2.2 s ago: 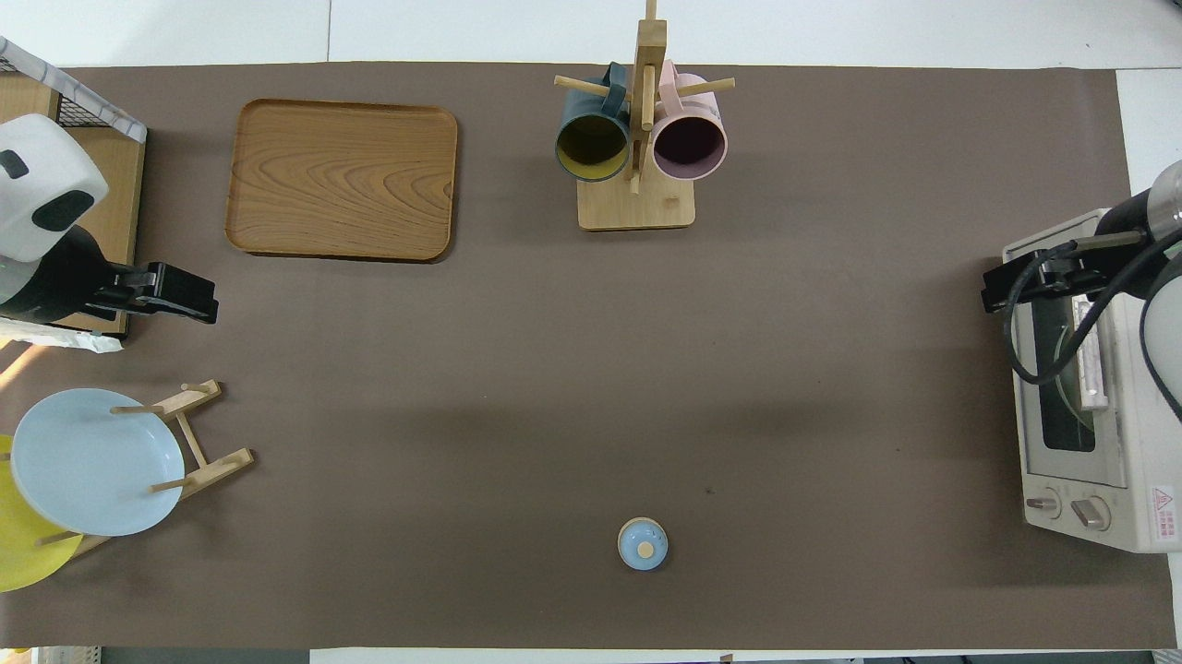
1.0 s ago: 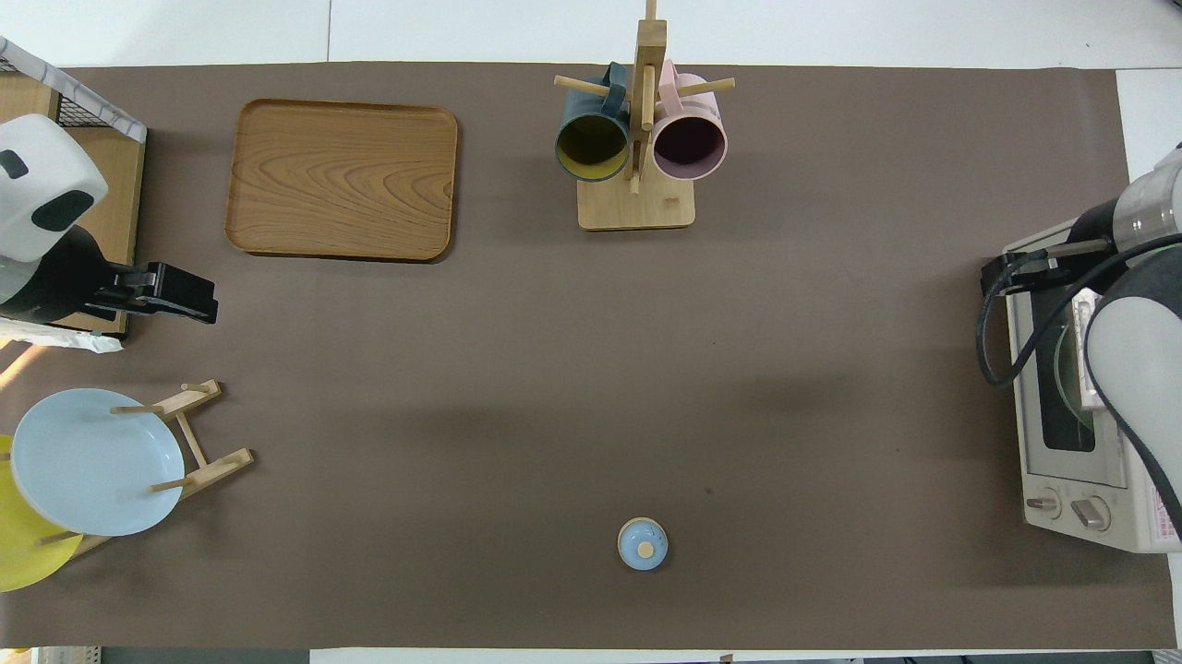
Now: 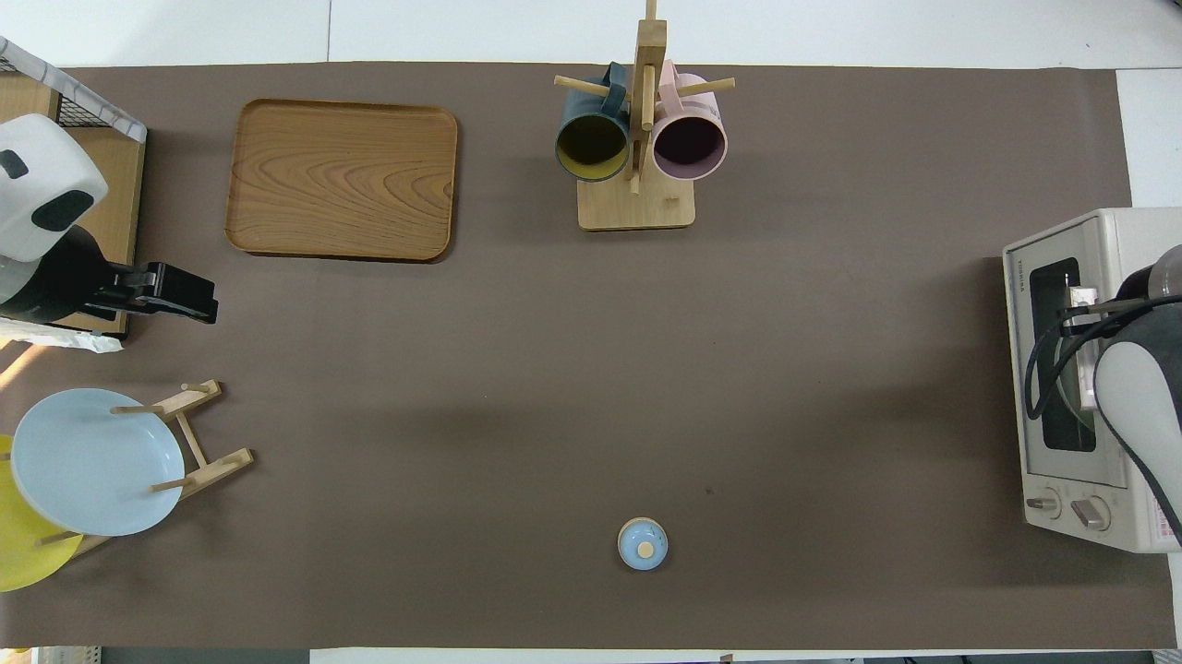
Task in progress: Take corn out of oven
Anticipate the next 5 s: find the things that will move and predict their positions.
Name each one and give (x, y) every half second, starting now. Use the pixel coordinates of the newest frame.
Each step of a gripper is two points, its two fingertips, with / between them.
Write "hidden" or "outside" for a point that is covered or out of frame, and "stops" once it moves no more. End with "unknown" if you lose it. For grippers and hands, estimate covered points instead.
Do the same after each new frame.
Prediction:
toaster oven door: (1060, 356) (1059, 356) (1046, 356) (1006, 358) (983, 359) (965, 361) stops
robot's right gripper: (1082, 331)/(1082, 331) (1082, 332)/(1081, 332) (1042, 333)/(1041, 333) (964, 338)/(963, 338) (919, 341)/(919, 341) (897, 344)/(896, 344) (884, 346)/(884, 346) (856, 349)/(856, 349) (925, 342)/(900, 340) (992, 367)/(962, 362) (999, 375)/(973, 373)

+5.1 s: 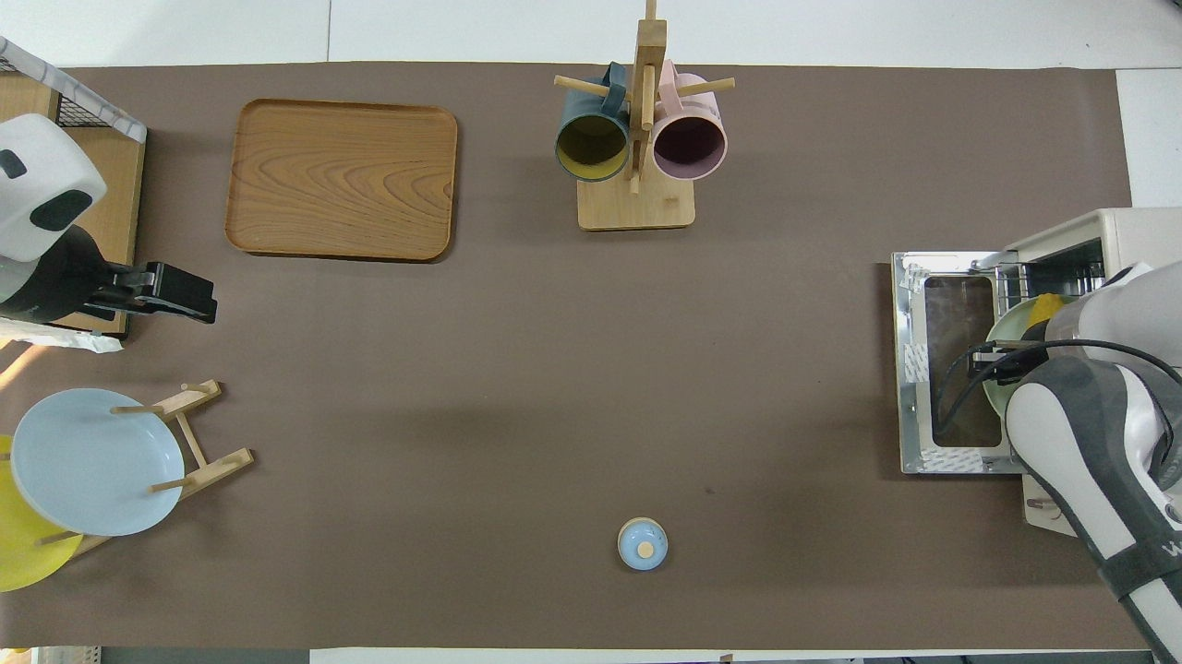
pale green plate: (1053, 367) (1055, 373) (1043, 369) hidden (735, 363) (579, 418) (553, 432) (561, 419) (573, 404) stops
yellow corn cob: (1055, 361) (1062, 373) hidden hidden (748, 367) (590, 422) (565, 434) (568, 420) (573, 404) stops
robot's left gripper: (204, 308)/(109, 307) (204, 308)/(109, 307) (204, 308)/(109, 307) (204, 308)/(109, 307) (204, 308)/(109, 307) (204, 308)/(109, 307) (203, 308)/(108, 307) (191, 306)/(96, 307) (192, 306)/(97, 307) (231, 292)/(137, 287) (420, 340)/(339, 318)
robot's right gripper: (1000, 377)/(973, 375) (990, 381)/(986, 381) (953, 370)/(951, 370) (842, 349)/(840, 349) (664, 355)/(662, 355) (511, 414)/(509, 414) (483, 435)/(481, 435) (507, 408)/(506, 408) (530, 366)/(515, 366) (678, 323)/(677, 324) (804, 370)/(803, 370)

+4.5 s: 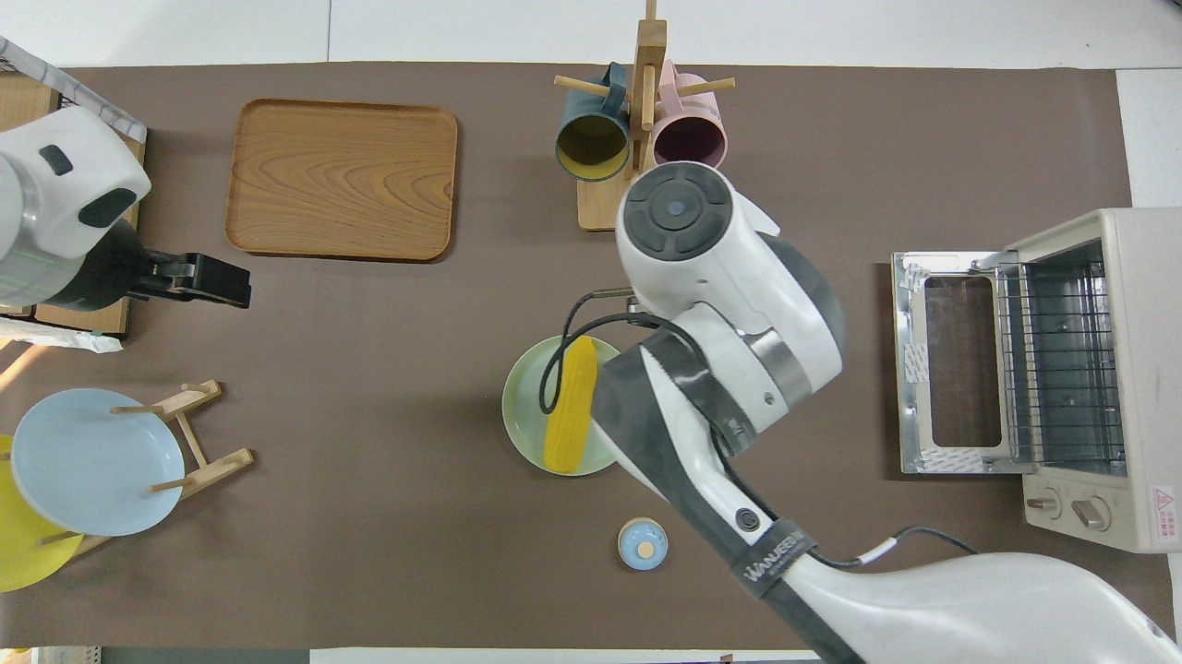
toaster oven door: (958, 361) (958, 361) (958, 361) (962, 360) (992, 358) (1054, 356) stops
yellow corn cob: (573, 404) (573, 404) (573, 404) (573, 404) (573, 404) (573, 404) (551, 384) (478, 318) (370, 220) (362, 172) (365, 172)
robot's left gripper: (238, 292)/(144, 287) (433, 344)/(353, 321) (564, 369)/(499, 343) (593, 385)/(531, 362) (606, 408)/(545, 385) (600, 417)/(541, 396) (587, 413)/(551, 400) (497, 319)/(455, 313) (383, 224)/(341, 226) (380, 174)/(342, 177) (383, 177)/(347, 180)
robot's right gripper: (690, 325)/(689, 325) (808, 371)/(807, 371) (871, 368)/(870, 368) (890, 367)/(890, 367) (922, 362)/(922, 362) (1096, 351)/(1095, 351) (1090, 348)/(1089, 348) (1045, 327)/(1044, 327) (984, 329)/(966, 330) (1019, 322)/(946, 326) (1049, 310)/(949, 314)

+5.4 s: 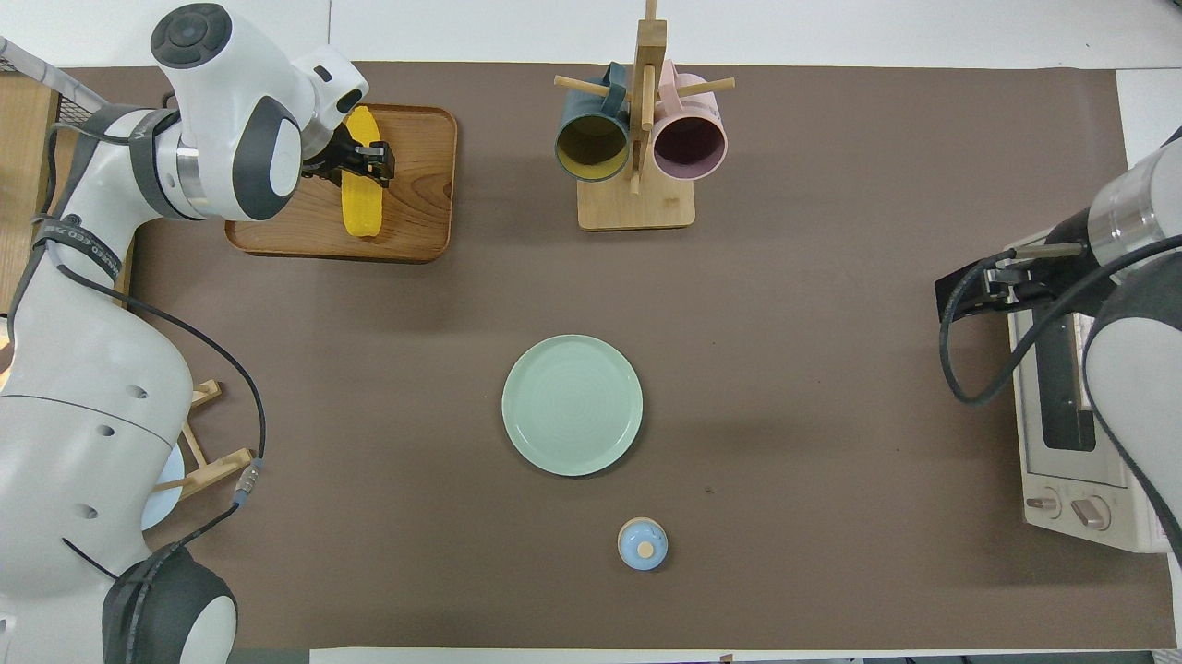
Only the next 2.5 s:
robot's left gripper: (381, 177)/(341, 177) (356, 152)/(290, 153) (257, 167)/(174, 171) (171, 262)/(74, 270) (170, 302)/(73, 310) (178, 301)/(82, 307)
robot's right gripper: (1047, 307)/(948, 311) (1081, 303)/(980, 302) (1100, 298)/(998, 294) stops

